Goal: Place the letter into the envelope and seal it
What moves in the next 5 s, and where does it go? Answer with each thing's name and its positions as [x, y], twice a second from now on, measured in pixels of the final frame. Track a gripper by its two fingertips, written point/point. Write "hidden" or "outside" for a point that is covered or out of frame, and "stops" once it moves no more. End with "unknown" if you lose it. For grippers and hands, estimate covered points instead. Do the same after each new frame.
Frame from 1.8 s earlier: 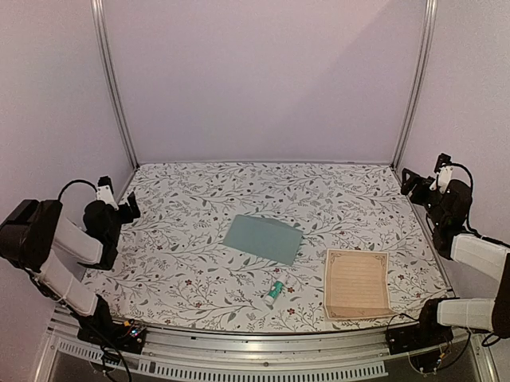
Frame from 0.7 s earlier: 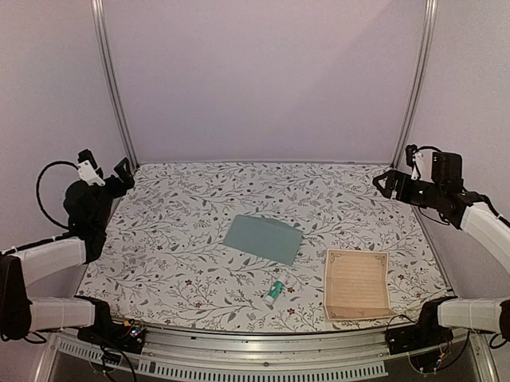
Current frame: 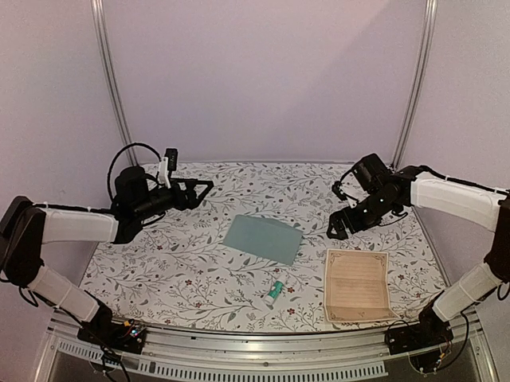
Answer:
beige letter sheet: [357, 286] [357, 286] [357, 286] [357, 286] [357, 287] [357, 291] [356, 292] [356, 292] [356, 292] [354, 292] [341, 279]
robot's left gripper: [196, 182]/[212, 184] [204, 187]/[220, 193] [205, 188]/[221, 194] [205, 189]/[221, 195] [206, 190]/[222, 196] [206, 191]/[223, 197] [221, 194]/[235, 206] [294, 229]/[299, 250] [317, 248]/[323, 261] [337, 265]/[340, 271] [320, 261]/[320, 261]
robot's right gripper: [328, 235]/[353, 225] [336, 251]/[355, 230] [342, 269]/[355, 244] [342, 276]/[354, 249] [345, 276]/[355, 250] [347, 262]/[351, 253] [348, 262]/[358, 239] [357, 235]/[377, 206] [369, 190]/[400, 173] [398, 178]/[428, 170] [393, 183]/[419, 181]

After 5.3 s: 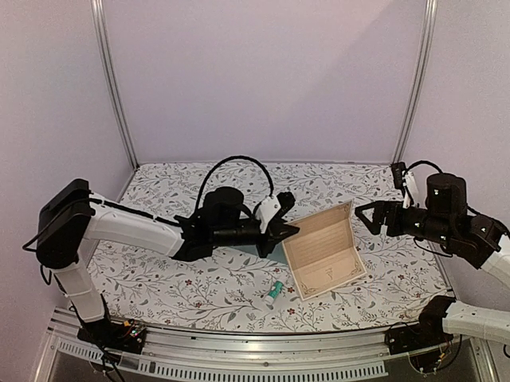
beige letter sheet: [322, 251] [294, 247] [291, 255] [293, 255] [295, 252] [297, 254] [300, 252] [297, 252] [307, 227] [316, 206] [319, 201]
green and white glue stick: [273, 293] [271, 290] [257, 286] [248, 281] [240, 274] [229, 269] [219, 265] [209, 259] [199, 256] [193, 254] hidden
robot's left gripper: [298, 230]/[298, 230] [267, 229]/[267, 229] [254, 235]/[254, 235] [249, 234]/[249, 234] [252, 229]/[252, 243] [232, 214]/[225, 243] [241, 203]/[236, 215] [270, 225]/[266, 241] [230, 197]/[246, 208] [193, 232]/[208, 236] [192, 245]/[201, 247]
robot's right gripper: [356, 210]/[381, 209] [340, 232]/[359, 225] [324, 239]/[334, 217] [315, 246]/[315, 237] [314, 239]/[314, 239] [319, 244]/[319, 243] [318, 241]/[318, 241] [316, 236]/[316, 236] [323, 221]/[323, 221] [332, 210]/[332, 209] [337, 205]/[337, 205]

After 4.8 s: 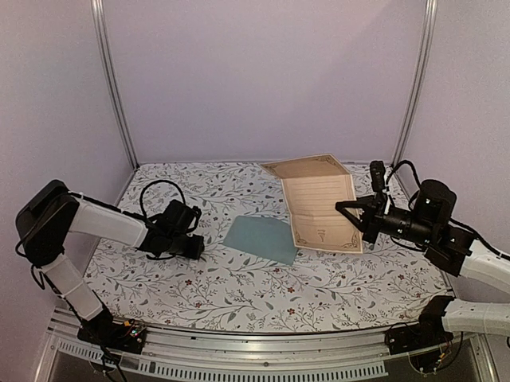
beige letter sheet: [318, 201] [320, 200] [349, 183] [365, 180] [367, 182] [367, 183] [367, 183] [360, 181] [315, 207] [283, 236] [278, 242]
robot's left gripper: [190, 245]/[203, 248] [199, 247]/[204, 248] [274, 240]/[278, 241] [319, 254]/[323, 256] [318, 255]/[322, 257] [313, 253]/[324, 258] [311, 251]/[324, 258] [281, 230]/[298, 242] [190, 180]/[203, 193] [211, 174]/[212, 191] [241, 208]/[232, 234]
robot's right gripper: [336, 206]/[336, 205] [339, 204]/[339, 204] [364, 190]/[364, 190] [379, 188]/[379, 188] [381, 190]/[382, 190] [381, 190]/[382, 190] [381, 190]/[382, 190] [378, 189]/[378, 189] [333, 207]/[333, 207] [300, 230]/[300, 229] [297, 230]/[297, 230]

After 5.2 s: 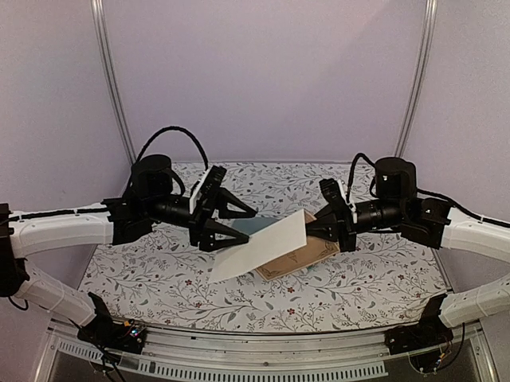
beige letter sheet: [276, 245] [284, 242] [287, 238] [281, 223] [269, 194] [271, 189] [277, 193] [280, 197] [283, 200] [287, 202] [288, 203]
robot's left gripper: [255, 215]/[248, 240] [267, 220]/[267, 238] [268, 225]/[269, 231] [263, 218]/[263, 218] [238, 185]/[238, 185] [236, 182]/[236, 182] [255, 189]/[255, 189] [263, 195]/[263, 195] [272, 204]/[272, 204] [278, 209]/[278, 210] [282, 202]/[283, 213]
robot's right gripper: [297, 231]/[297, 230] [297, 230]/[297, 229] [298, 230]/[298, 230] [303, 232]/[305, 202] [331, 221]/[340, 188] [314, 215]/[320, 194] [292, 224]/[293, 195] [285, 222]/[287, 190] [286, 206]/[290, 181] [287, 205]/[289, 190] [287, 203]/[287, 201]

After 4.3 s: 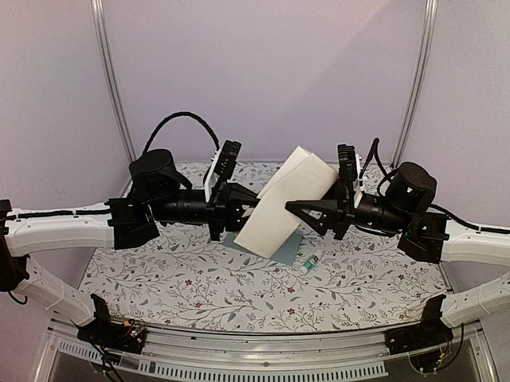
beige letter sheet: [286, 202] [287, 203] [288, 204] [296, 199] [307, 194] [304, 190] [294, 216] [291, 249] [289, 261] [287, 269] [285, 274]
robot's left gripper: [277, 208]/[277, 208] [282, 206]/[282, 209] [272, 185]/[275, 210] [269, 182]/[277, 210] [280, 209]/[281, 212] [276, 209]/[276, 209] [269, 233]/[269, 233] [269, 258]/[269, 258] [272, 270]/[272, 271] [269, 265]/[269, 267] [262, 259]/[263, 261]
robot's right gripper: [286, 205]/[290, 184] [286, 203]/[288, 195] [288, 208]/[288, 207] [293, 205]/[294, 204] [304, 199]/[304, 198] [308, 224]/[312, 191] [321, 228]/[333, 189] [298, 254]/[301, 211] [288, 265]/[286, 234] [283, 260]/[283, 256] [282, 264]/[282, 264]

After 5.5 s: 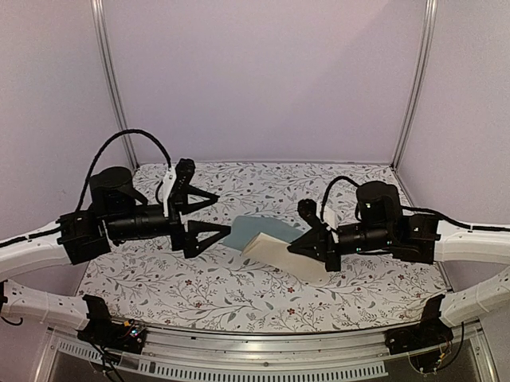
beige letter sheet: [287, 259] [297, 218] [291, 210] [287, 213] [294, 210] [306, 209] [311, 215] [312, 222] [328, 236] [342, 255] [340, 264]
robot's left gripper: [218, 199]/[230, 229] [226, 195]/[225, 221] [255, 194]/[255, 213] [265, 190]/[265, 190] [270, 187]/[270, 187] [287, 186]/[287, 186] [292, 193]/[292, 193] [293, 195]/[293, 199] [261, 193]/[278, 206] [261, 223]/[278, 232] [263, 227]/[280, 235]
robot's right gripper: [288, 250]/[288, 249] [311, 202]/[312, 201] [303, 198]/[303, 197] [300, 201]/[300, 201] [305, 215]/[307, 196] [304, 231]/[309, 204] [316, 224]/[318, 205] [316, 219]/[316, 219] [328, 228]/[328, 228] [348, 255]/[348, 255] [335, 255]/[345, 260]

